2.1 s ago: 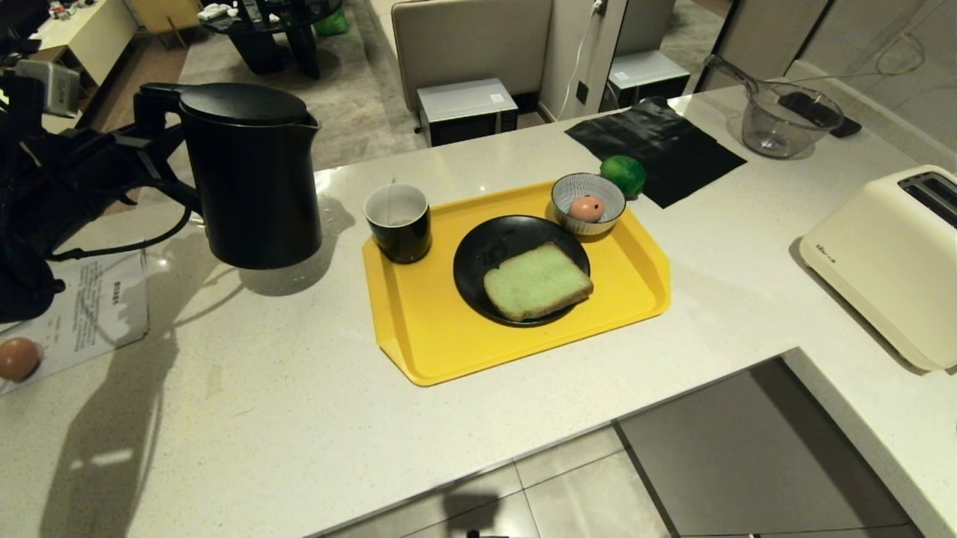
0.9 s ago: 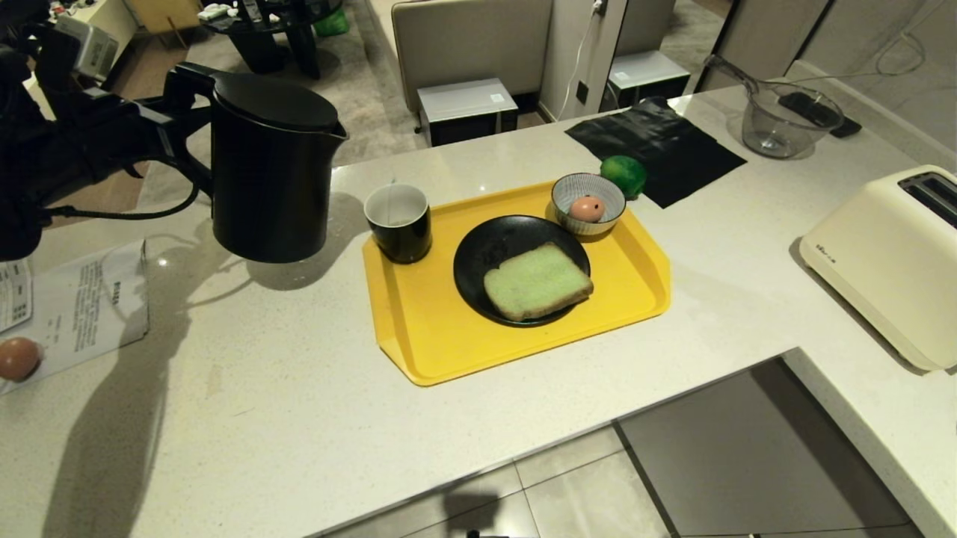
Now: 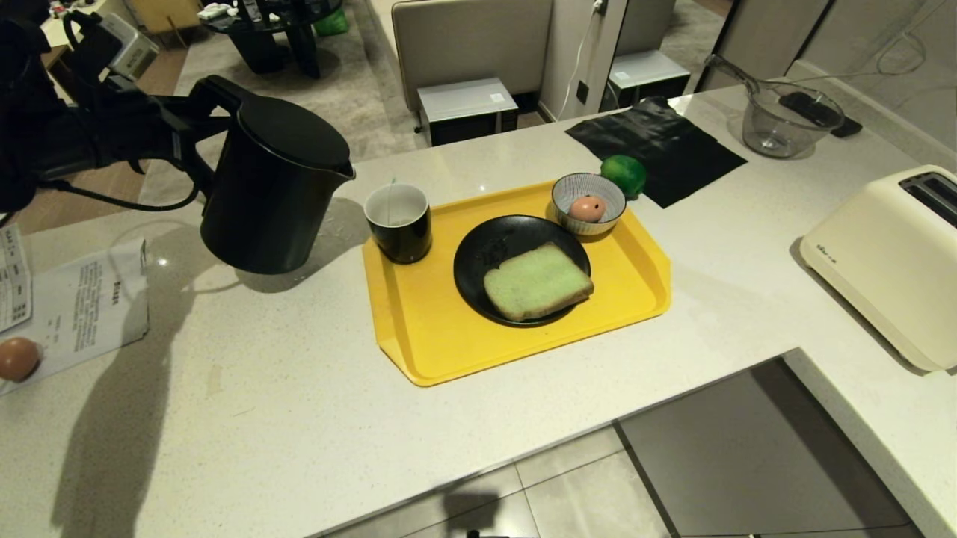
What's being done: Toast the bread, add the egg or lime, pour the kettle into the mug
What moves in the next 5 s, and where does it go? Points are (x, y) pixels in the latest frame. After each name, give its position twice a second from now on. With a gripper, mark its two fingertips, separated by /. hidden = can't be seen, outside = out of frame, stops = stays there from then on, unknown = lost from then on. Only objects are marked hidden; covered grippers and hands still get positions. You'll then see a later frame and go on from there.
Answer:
black electric kettle: (269, 178) (269, 181) (272, 178) (271, 173) (261, 174) (262, 173) (262, 157) (261, 149) (259, 144) (263, 140) (271, 138)
robot's left gripper: (211, 106)/(225, 116) (221, 103)/(235, 116) (227, 98)/(241, 112) (218, 91)/(233, 105) (213, 93)/(227, 109) (218, 91)/(231, 107) (207, 73)/(222, 90) (188, 55)/(205, 72) (195, 56)/(212, 72) (203, 47)/(220, 64) (210, 41)/(228, 58)

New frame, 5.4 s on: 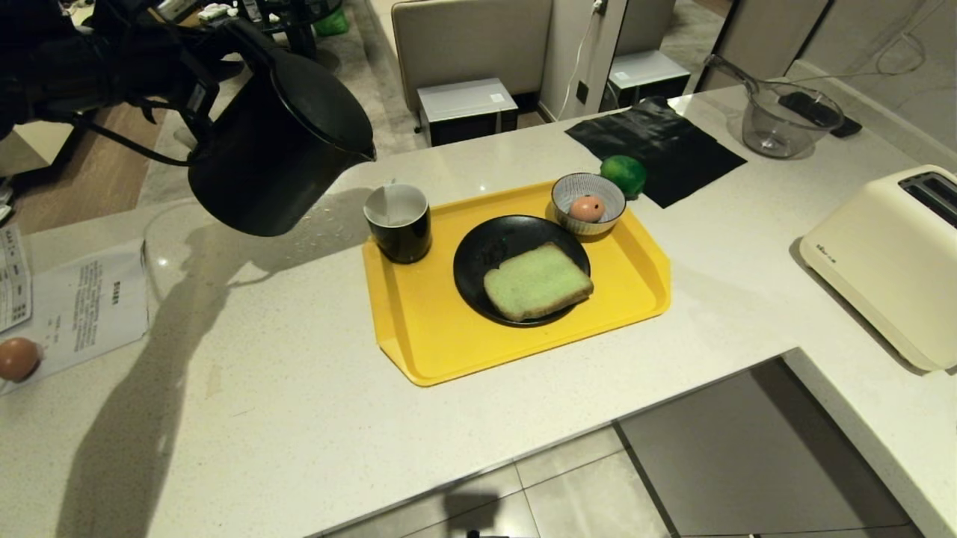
black electric kettle: (277, 136) (275, 145) (278, 151) (278, 156) (278, 160) (277, 163) (273, 156) (242, 127) (196, 85) (165, 54) (144, 116)
robot's left gripper: (217, 44)/(235, 62) (227, 52)/(243, 71) (234, 62)/(249, 81) (233, 66)/(248, 85) (234, 71)/(248, 90) (233, 74)/(247, 92) (224, 67)/(239, 85) (187, 39)/(207, 54) (92, 3)/(115, 10) outside (37, 77)/(56, 75)

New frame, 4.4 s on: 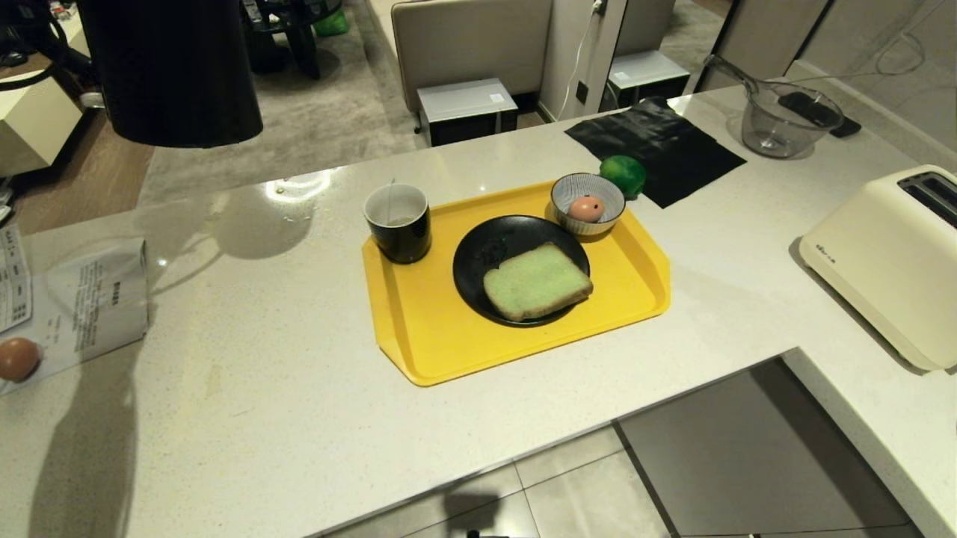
black electric kettle: (170, 42) (144, 103) (162, 162) (189, 199) (210, 204) (216, 202) (227, 204) (239, 201) (253, 200) stops
robot's left gripper: outside (33, 64)/(53, 63) (68, 138)/(86, 137) (108, 171)/(125, 171) (130, 177)/(146, 178) (139, 180)/(155, 181) (134, 178)/(167, 179) (138, 199)/(189, 200) (145, 211)/(203, 211) (140, 225)/(203, 227) (118, 218)/(190, 220)

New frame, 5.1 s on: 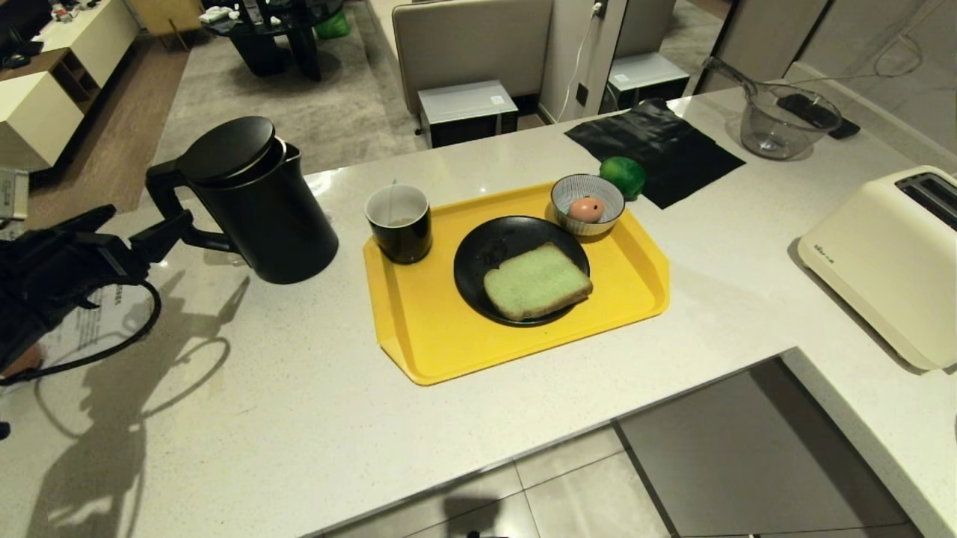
robot's left gripper: (114, 215)/(187, 218) (110, 168)/(140, 170) (86, 56)/(88, 56) (127, 84)/(128, 84) (173, 116)/(174, 115) (198, 149)/(199, 149) (207, 160)/(208, 160) (217, 169)/(218, 169) (206, 132)/(207, 133) (163, 64)/(164, 64) outside

